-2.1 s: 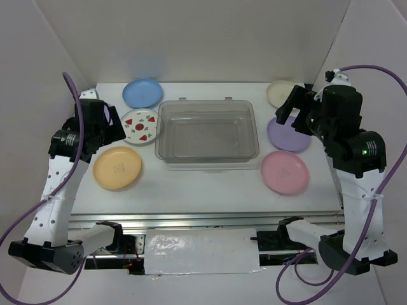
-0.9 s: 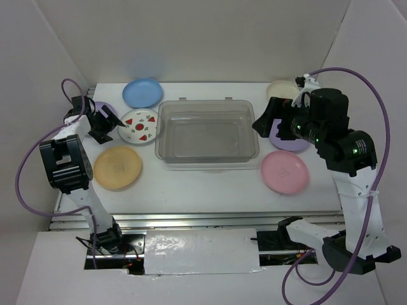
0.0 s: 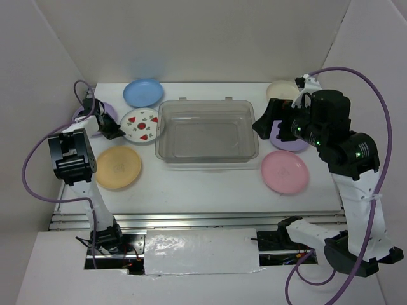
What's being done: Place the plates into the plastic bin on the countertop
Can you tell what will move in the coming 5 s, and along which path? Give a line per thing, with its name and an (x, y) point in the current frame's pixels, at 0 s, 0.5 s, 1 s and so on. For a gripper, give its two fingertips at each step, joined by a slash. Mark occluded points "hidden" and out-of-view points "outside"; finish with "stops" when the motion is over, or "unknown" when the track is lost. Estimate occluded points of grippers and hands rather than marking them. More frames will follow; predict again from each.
white watermelon-pattern plate: (141, 125) (130, 112) (163, 93) (208, 121) (206, 133) (205, 136) stops
pink plate: (285, 172) (285, 172) (285, 172) (285, 172) (285, 172) (285, 174) (286, 172) (279, 156) (253, 125) (218, 128) (208, 134)
robot's left gripper: (123, 134)/(123, 134) (113, 122)/(113, 122) (127, 89)/(127, 89) (186, 118)/(186, 118) (186, 131)/(186, 131) (181, 122)/(198, 115) (165, 100)/(183, 92) (133, 115)/(151, 105) (92, 143)/(106, 126) (83, 178)/(95, 158) (90, 194)/(101, 175)
robot's right gripper: (254, 124)/(278, 124) (254, 123)/(278, 123) (287, 126)/(307, 142) (301, 161)/(314, 181) (292, 177)/(302, 197) (291, 185)/(300, 204) (294, 194)/(295, 194) (297, 185)/(297, 185) (287, 145)/(287, 145) (234, 137)/(234, 137) (214, 131)/(231, 140)

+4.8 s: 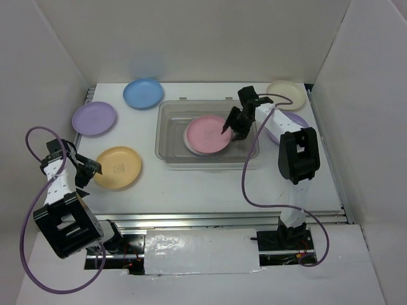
orange plate: (117, 168) (119, 162) (123, 147) (137, 87) (185, 105) (205, 123) (204, 131) stops
purple plate: (289, 130) (289, 130) (289, 130) (289, 130) (289, 130) (289, 130) (289, 130) (287, 128) (274, 127) (240, 129) (206, 131)
robot's left gripper: (88, 193)/(99, 174) (95, 193)/(105, 175) (107, 174)/(107, 174) (113, 105)/(113, 105) (185, 120)/(185, 120) (183, 128)/(183, 128) (174, 124)/(191, 117) (158, 122)/(178, 114) (115, 132)/(132, 119) (92, 140)/(105, 123) (90, 140)/(101, 123)
robot's right gripper: (222, 133)/(233, 140) (211, 117)/(228, 126) (221, 110)/(238, 121) (284, 122)/(296, 140) (305, 133)/(313, 153) (305, 141)/(314, 160) (303, 138)/(312, 156) (294, 143)/(299, 151) (297, 133)/(297, 133) (244, 108)/(244, 108) (216, 125)/(230, 133)

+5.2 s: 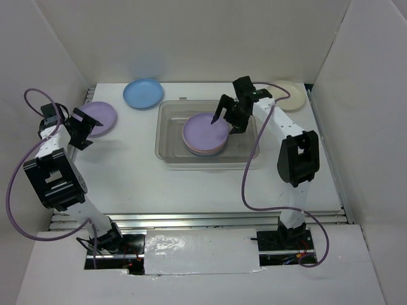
purple plate: (94, 118) (94, 118) (94, 118) (98, 118) (116, 98) (184, 82) (206, 112) (207, 122) (205, 130) stops
robot's left gripper: (92, 142)/(101, 125) (92, 142)/(97, 124) (99, 140)/(103, 125) (99, 140)/(100, 133) (99, 133)/(99, 133) (171, 95)/(171, 95) (186, 120)/(186, 120) (185, 129)/(189, 126) (170, 126)/(189, 117) (146, 127)/(166, 118) (135, 128)/(155, 119)
robot's right gripper: (212, 123)/(230, 133) (202, 120)/(220, 128) (201, 127)/(218, 135) (211, 120)/(226, 129) (231, 109)/(247, 120) (277, 107)/(288, 125) (288, 112)/(298, 130) (296, 102)/(304, 119) (289, 99)/(296, 116) (286, 108)/(291, 122) (288, 107)/(291, 119)

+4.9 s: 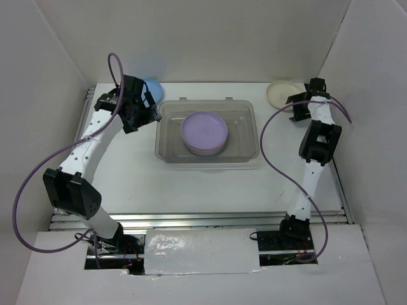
white watermelon-pattern plate: (205, 136) (205, 136) (204, 136) (194, 139) (188, 142) stops
pink plate: (205, 134) (205, 134) (204, 133) (193, 137) (188, 140) stops
orange plate: (205, 132) (205, 132) (204, 131) (193, 135) (187, 138) stops
purple plate: (205, 132) (205, 132) (204, 130) (193, 134) (186, 137) stops
purple plate: (205, 130) (205, 130) (203, 129) (192, 133) (186, 135) stops
cream plate: (286, 95) (285, 97) (275, 95) (264, 96) (249, 94) (218, 96) (192, 122) (186, 134) stops
blue plate: (142, 93) (142, 93) (142, 93) (142, 93) (142, 93) (142, 93) (142, 93) (142, 93) (147, 94) (141, 101) (124, 54)
clear plastic bin: (207, 131) (207, 131) (206, 130) (196, 133) (189, 135) stops
robot's left gripper: (137, 129)/(157, 120) (124, 127)/(144, 116) (105, 130)/(122, 116) (111, 123)/(123, 109) (111, 125)/(123, 112) (103, 113)/(116, 100) (109, 112)/(121, 100) (112, 102)/(123, 90) (125, 105)/(133, 97) (124, 108)/(125, 108) (94, 61)/(95, 61)
robot's right gripper: (287, 106)/(291, 119) (289, 112)/(290, 116) (280, 123)/(280, 123) (270, 109)/(270, 109) (292, 117)/(292, 117) (233, 113)/(233, 113) (204, 133)/(206, 134) (197, 113)/(214, 125) (209, 119)/(226, 131) (217, 119)/(233, 132) (223, 118)/(239, 132)

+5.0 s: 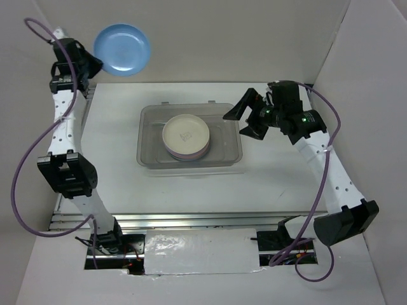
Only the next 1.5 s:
blue plate: (122, 50) (187, 118) (186, 133) (186, 133)
robot's left gripper: (101, 62)/(102, 62) (165, 119)/(166, 119) (153, 126)/(171, 119) (99, 115)/(124, 106)
robot's right gripper: (225, 117)/(240, 131) (253, 113)/(267, 127) (258, 121)/(272, 134) (282, 116)/(306, 124)

